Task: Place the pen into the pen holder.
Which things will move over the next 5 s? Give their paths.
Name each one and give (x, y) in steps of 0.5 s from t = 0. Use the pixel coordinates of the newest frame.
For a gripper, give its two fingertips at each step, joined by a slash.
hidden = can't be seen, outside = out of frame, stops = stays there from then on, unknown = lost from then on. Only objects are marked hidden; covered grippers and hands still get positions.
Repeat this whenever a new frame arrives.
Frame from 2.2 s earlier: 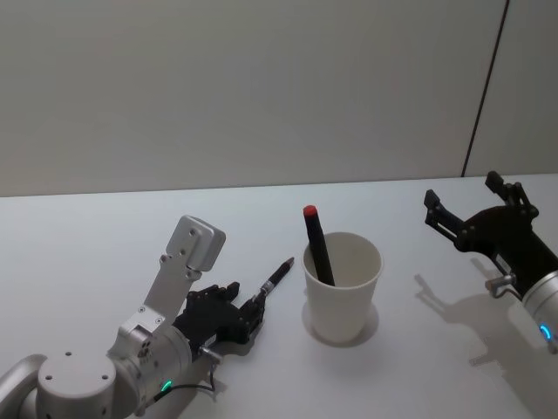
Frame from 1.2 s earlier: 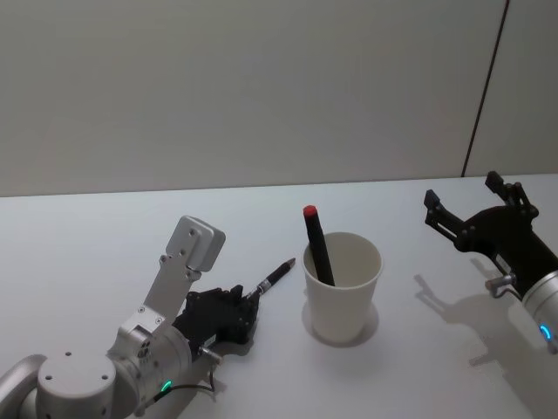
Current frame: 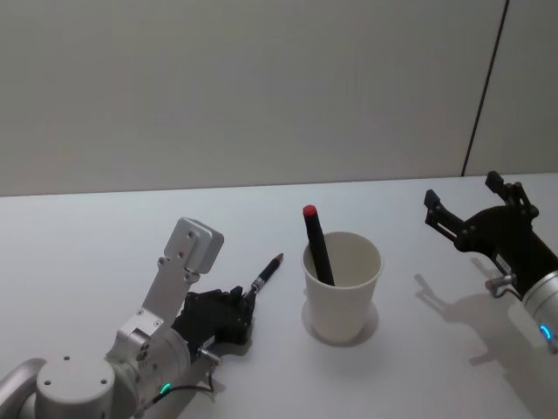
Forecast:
black ballpoint pen: (248, 294) (229, 262) (209, 208) (199, 171) (192, 140) (189, 132) (187, 129) (187, 128) (187, 129) (185, 112) (174, 80)
robot's left gripper: (240, 298)/(248, 302) (222, 269)/(232, 273) (200, 216)/(211, 220) (185, 162)/(197, 166) (179, 142)/(191, 146) (177, 137)/(190, 141) (176, 135)/(189, 139) (177, 134)/(189, 139) (177, 135)/(189, 139) (175, 123)/(187, 127) (162, 87)/(176, 92)
robot's right gripper: (429, 194)/(488, 175) (429, 194)/(488, 175) (429, 194)/(488, 175) (429, 194)/(488, 175) (423, 190)/(482, 171) (395, 160)/(450, 143) (360, 106)/(409, 94) (324, 16)/(363, 17) outside outside outside

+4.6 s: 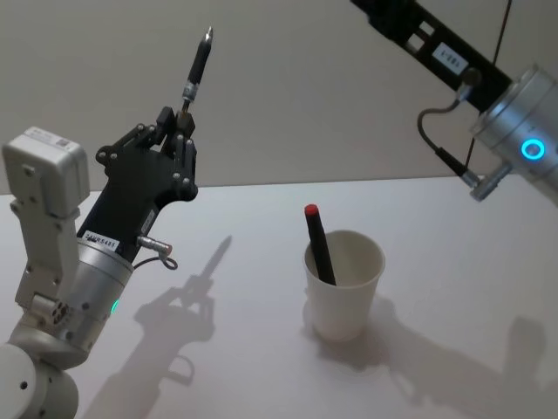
black ballpoint pen: (185, 107) (171, 74) (164, 49) (173, 51) (173, 54) (174, 57) (174, 61) (173, 63) (172, 63) stops
robot's left gripper: (173, 116)/(186, 120) (158, 78)/(172, 83) (151, 57)/(166, 62) (161, 62)/(177, 68) (163, 66)/(178, 73) (161, 69)/(176, 76) (162, 73)/(177, 80) (161, 76)/(176, 82) (157, 77)/(172, 83) stops
robot's right gripper: outside outside outside outside outside outside/(249, 0) outside/(223, 13) outside/(205, 15) outside/(192, 18) outside/(189, 20) outside/(186, 19)

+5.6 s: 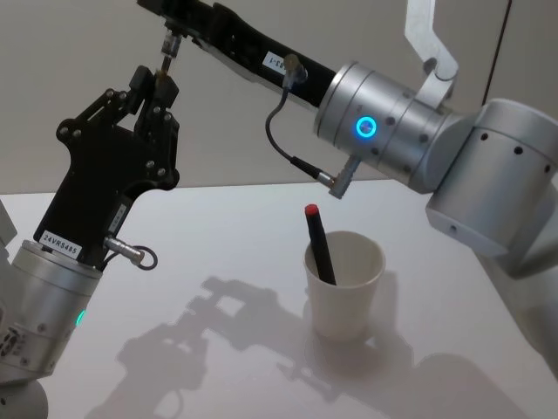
black ballpoint pen: (166, 64) (166, 64) (165, 63) (167, 57) (233, 38) (316, 16) (334, 47) (337, 93) (340, 138) (346, 161) (351, 179)
robot's left gripper: (153, 76)/(168, 82) (153, 76)/(168, 82) (149, 73)/(174, 83) (130, 62)/(196, 89) (119, 59)/(205, 95) stops
robot's right gripper: outside/(174, 10) outside/(169, 5) outside/(169, 5) outside/(169, 4) outside outside (352, 3)/(359, 1) (334, 66)/(342, 60) (325, 108)/(332, 102) (328, 139)/(335, 133) (334, 150)/(342, 144)

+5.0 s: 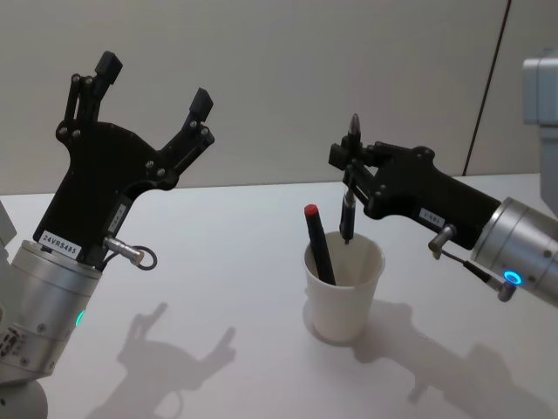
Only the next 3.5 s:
black ballpoint pen: (351, 179) (319, 265) (324, 284) stops
black marker with red end: (323, 268) (323, 268) (345, 267) stops
robot's left gripper: (119, 59)/(205, 95) (119, 59)/(205, 95) (119, 59)/(205, 95) (119, 59)/(205, 95) (128, 65)/(212, 100) (180, 102)/(250, 132) (221, 136)/(280, 164) (232, 148)/(287, 176)
robot's right gripper: (334, 150)/(342, 144) (328, 155)/(347, 141) (317, 164)/(358, 134) (343, 139)/(394, 108) (374, 123)/(428, 96) (397, 141)/(454, 118) (420, 173)/(479, 153) (430, 194)/(489, 175)

